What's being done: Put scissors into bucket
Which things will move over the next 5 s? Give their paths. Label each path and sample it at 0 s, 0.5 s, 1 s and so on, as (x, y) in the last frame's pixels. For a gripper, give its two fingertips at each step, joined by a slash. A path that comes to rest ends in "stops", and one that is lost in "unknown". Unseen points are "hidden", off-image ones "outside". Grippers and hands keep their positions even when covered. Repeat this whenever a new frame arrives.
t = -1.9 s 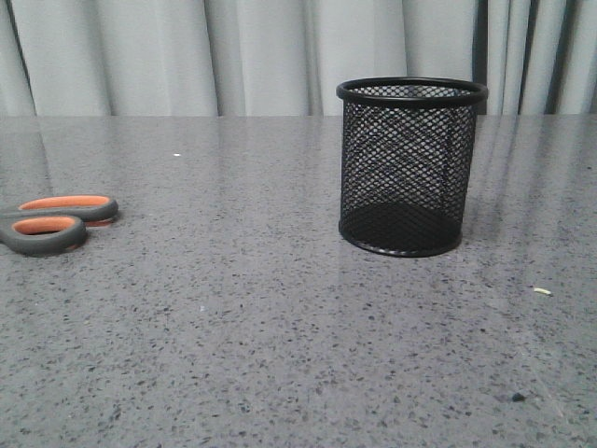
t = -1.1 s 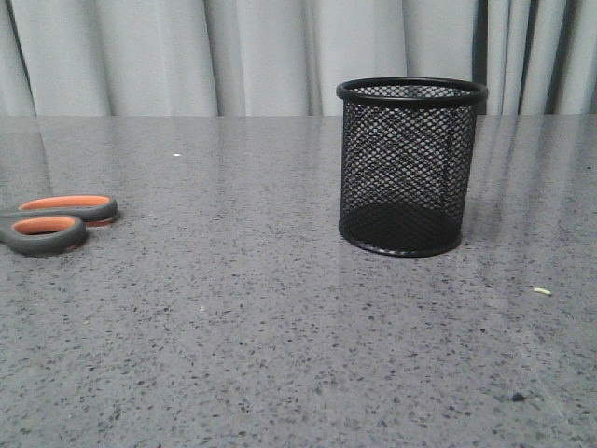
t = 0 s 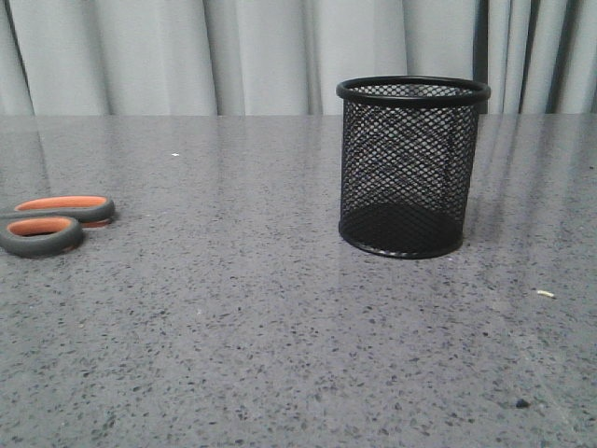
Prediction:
grey and orange scissors: (52, 223) (52, 223) (52, 223) (52, 223) (52, 223) (52, 223) (54, 203) (64, 105) hidden hidden hidden
black robot gripper: outside outside outside (9, 139)/(0, 123) outside (0, 225)/(3, 204) (0, 218)/(6, 200) (2, 135)/(12, 116) outside outside outside

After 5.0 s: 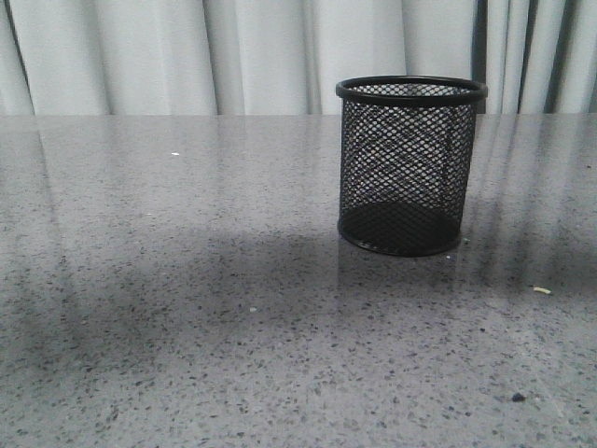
grey and orange scissors: hidden hidden hidden hidden (476, 51) (454, 77) stops
black mesh bucket: (407, 165) (407, 165) (407, 165) (407, 165) (407, 165) (394, 158) stops

